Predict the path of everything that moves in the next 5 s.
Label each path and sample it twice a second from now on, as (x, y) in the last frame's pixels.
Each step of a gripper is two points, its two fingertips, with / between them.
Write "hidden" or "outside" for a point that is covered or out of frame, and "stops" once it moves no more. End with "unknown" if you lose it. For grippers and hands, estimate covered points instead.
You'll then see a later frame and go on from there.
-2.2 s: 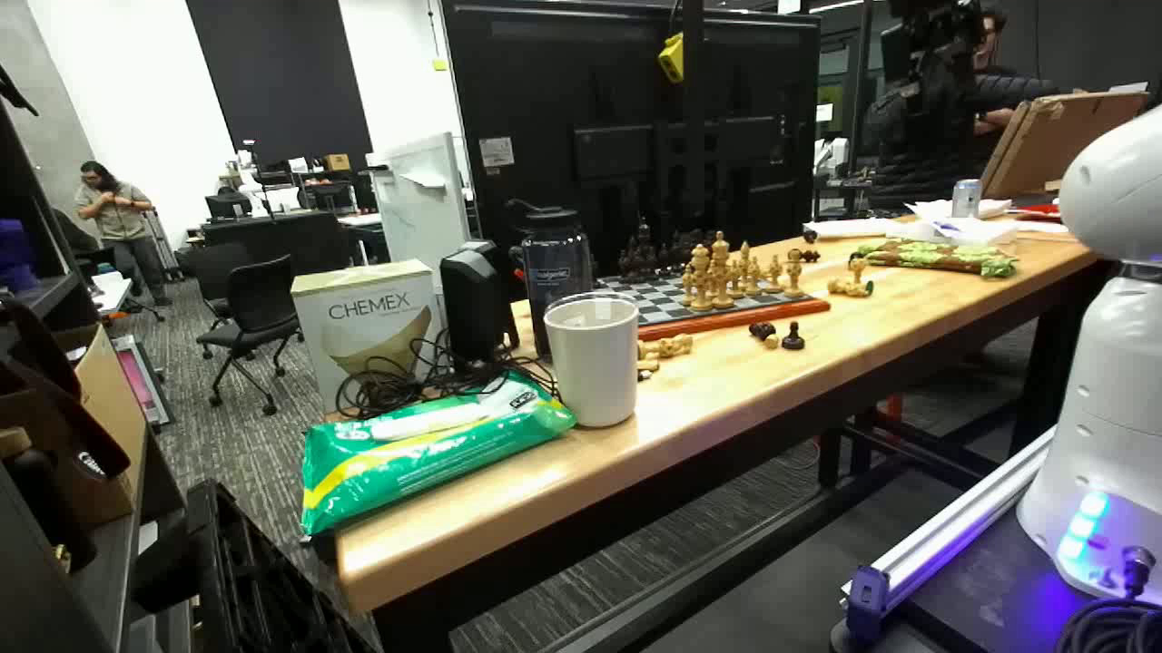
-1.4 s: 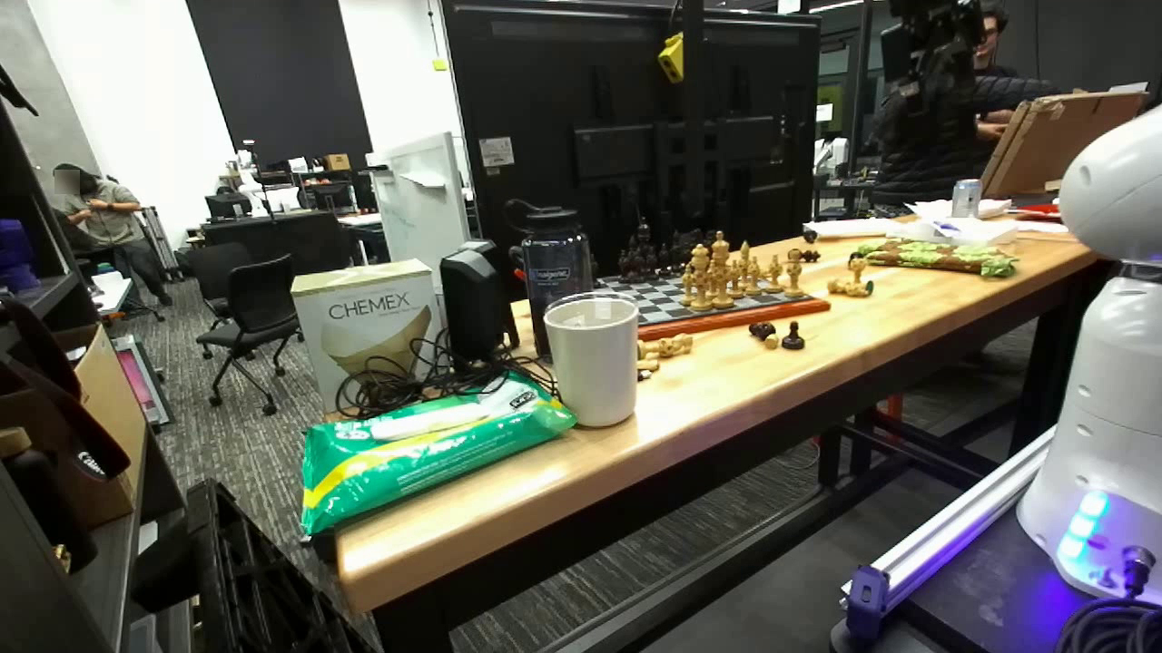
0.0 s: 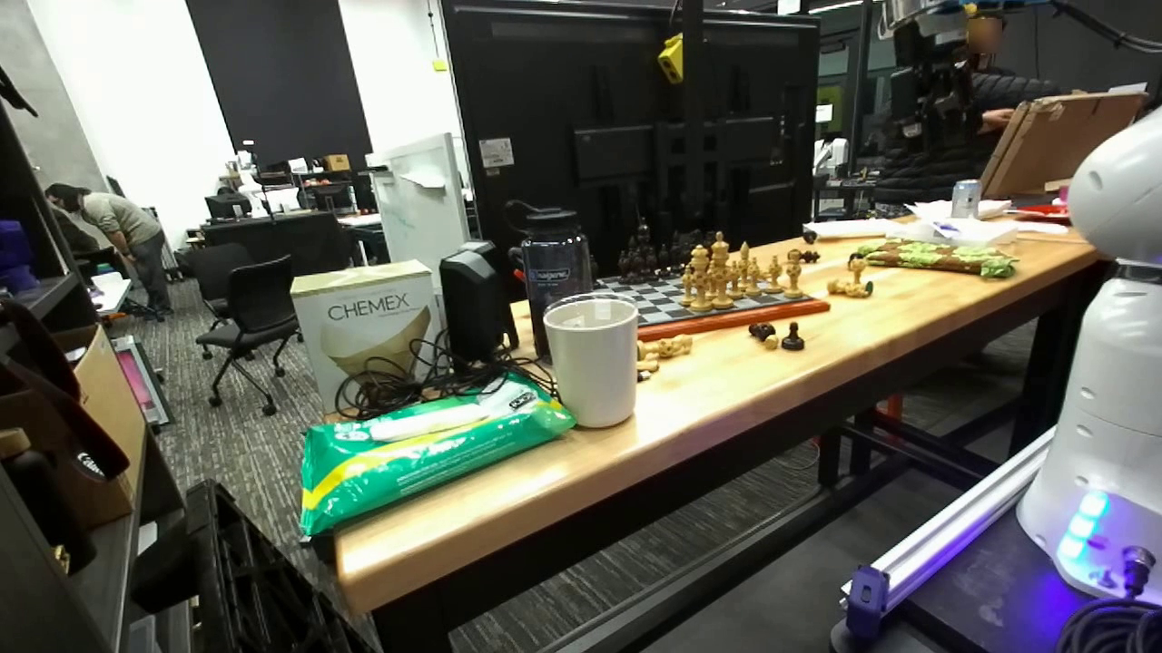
gripper: (951, 146)/(919, 156) (903, 165)/(888, 172) (897, 171)/(883, 177) (871, 212)/(861, 216) (865, 242)/(855, 247) (861, 252)/(851, 257) (860, 264)/(850, 270) (859, 280)/(849, 284) stops

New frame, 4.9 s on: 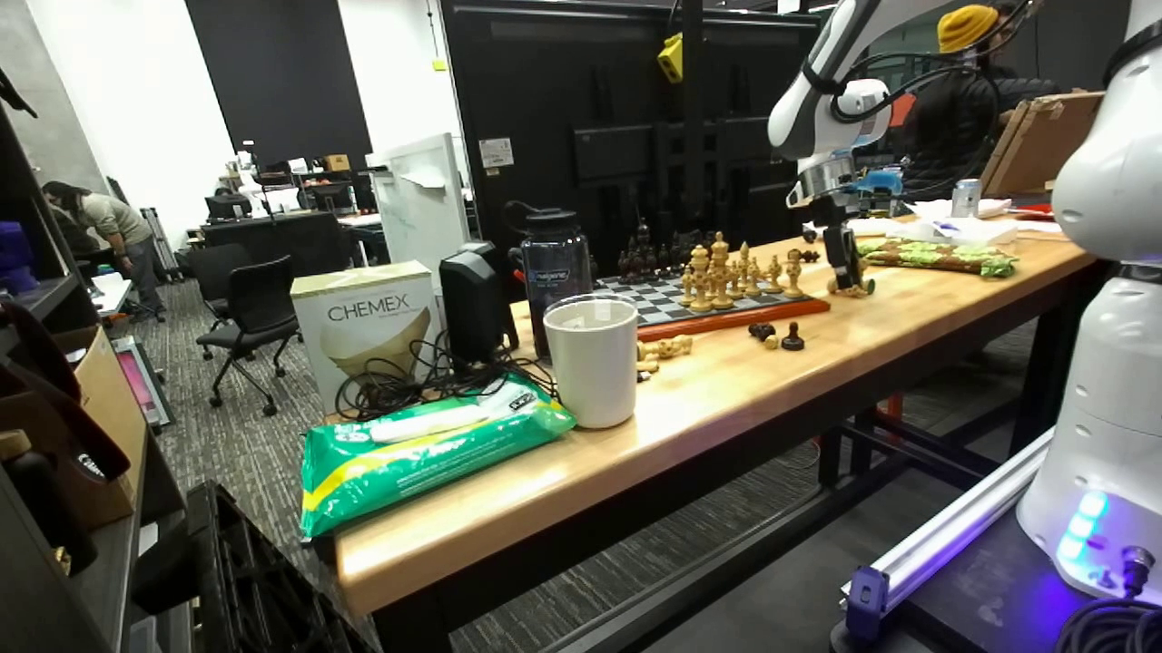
light wooden chess piece: (846, 288) (846, 288) (846, 288) (846, 288) (843, 289) (838, 291) (833, 292) (832, 287) (829, 273) (823, 255) (808, 225)
gripper: (855, 285)/(847, 289) (855, 286)/(848, 289) (855, 286)/(847, 289) (854, 286)/(847, 289) (853, 286)/(846, 289) (849, 296)/(846, 298) (849, 298)/(847, 299) (846, 298)/(844, 299) (843, 286)/(842, 288) (842, 260)/(842, 262) (827, 228)/(827, 230)

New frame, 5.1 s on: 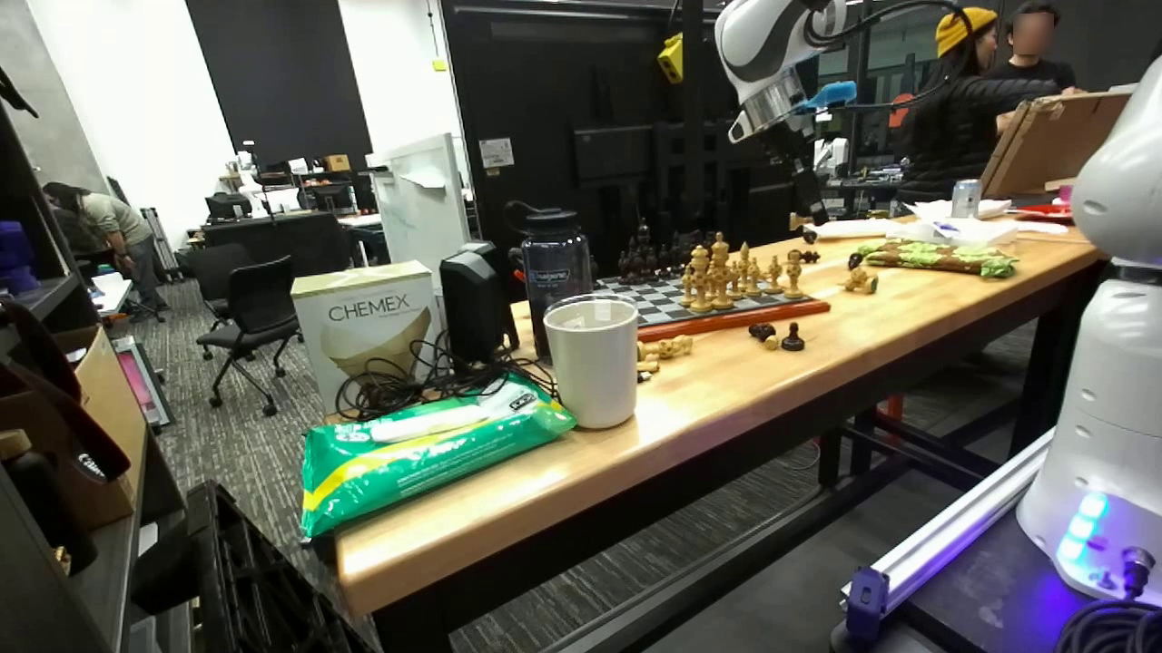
light wooden chess piece: (806, 221) (779, 206) (754, 192) (741, 193) (724, 201) (711, 213) (702, 224) (692, 235) (679, 241) (667, 244) (664, 247)
gripper: (823, 223)/(824, 225) (790, 192)/(793, 193) (769, 192)/(773, 192) (756, 195)/(761, 193) (733, 202)/(740, 201) (725, 215)/(732, 213) (726, 216)/(732, 214) (712, 234)/(718, 233) (689, 241)/(696, 240) (677, 245)/(684, 244) (674, 250)/(681, 248)

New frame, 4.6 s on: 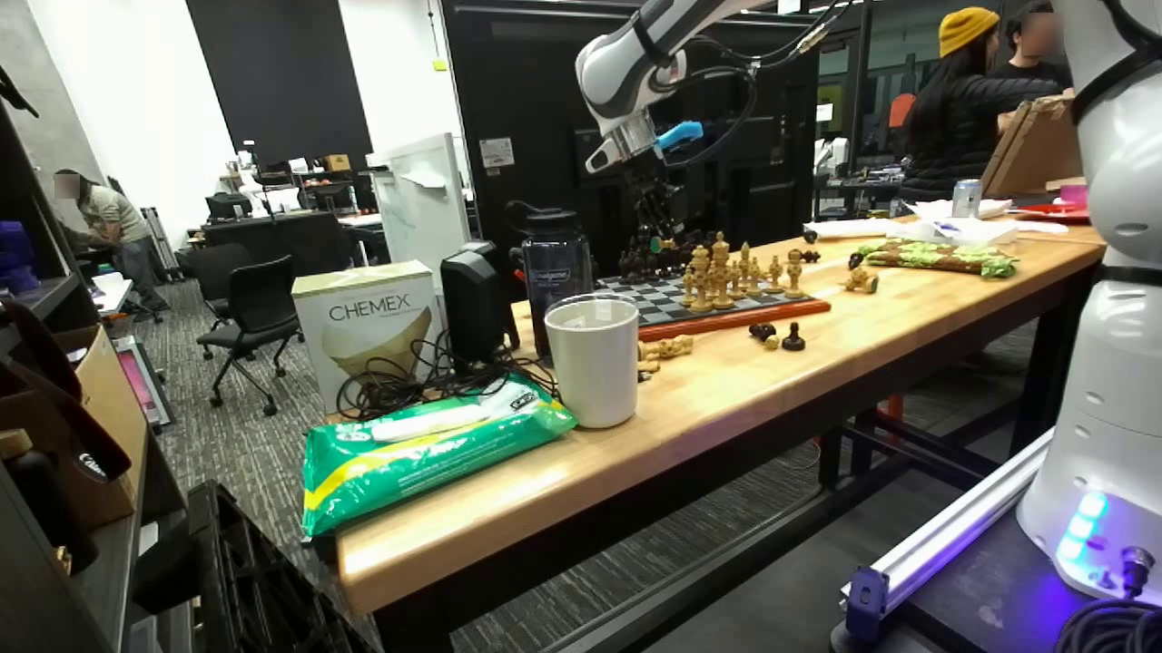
light wooden chess piece: (666, 245) (663, 248) (658, 252) (656, 267) (664, 287) (670, 296) stops
gripper: (676, 246)/(683, 245) (674, 250)/(681, 249) (668, 253)/(675, 251) (662, 267)/(669, 266) (672, 287)/(680, 286) (670, 290)/(689, 288) (665, 285)/(694, 280) (665, 273)/(694, 265) (666, 264)/(695, 256) stops

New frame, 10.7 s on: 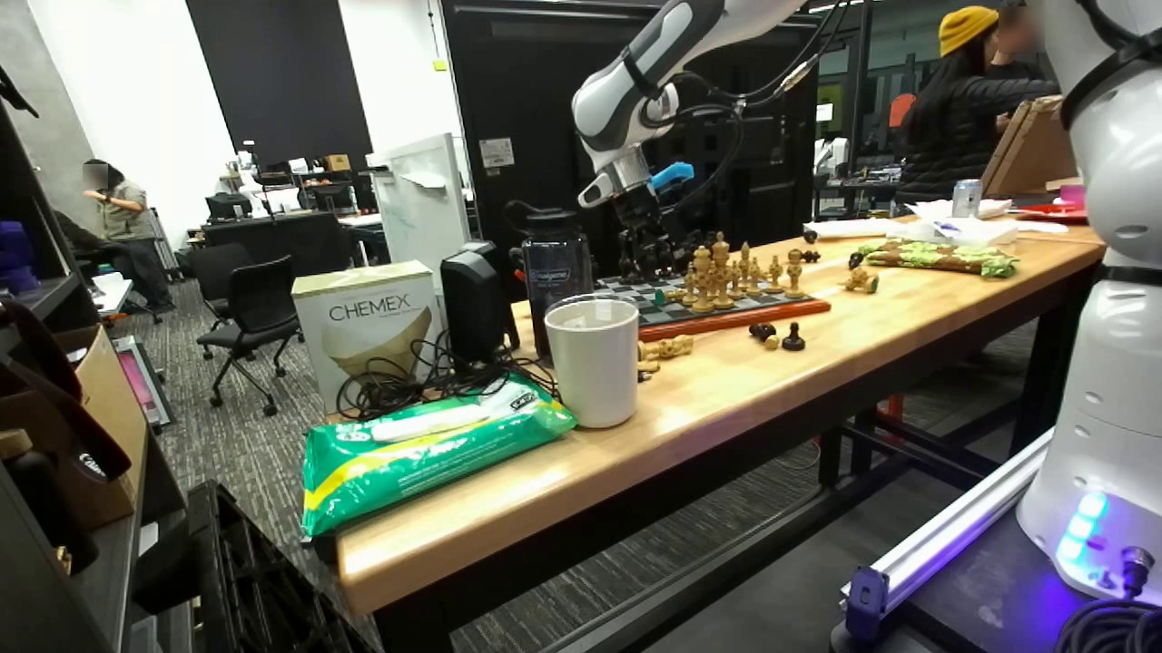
light wooden chess piece: (672, 296) (672, 296) (672, 296) (669, 294) (667, 293) (663, 292) (657, 291) (651, 291) (643, 291) (633, 291) (625, 292)
gripper: (653, 281)/(683, 273) (648, 283)/(678, 277) (644, 287)/(672, 282) (642, 296)/(671, 293) (644, 296)/(671, 295) (653, 299)/(663, 299) (653, 299)/(663, 299) (645, 299)/(655, 299) (630, 297)/(641, 297) (618, 302)/(632, 302) (610, 296)/(641, 296)

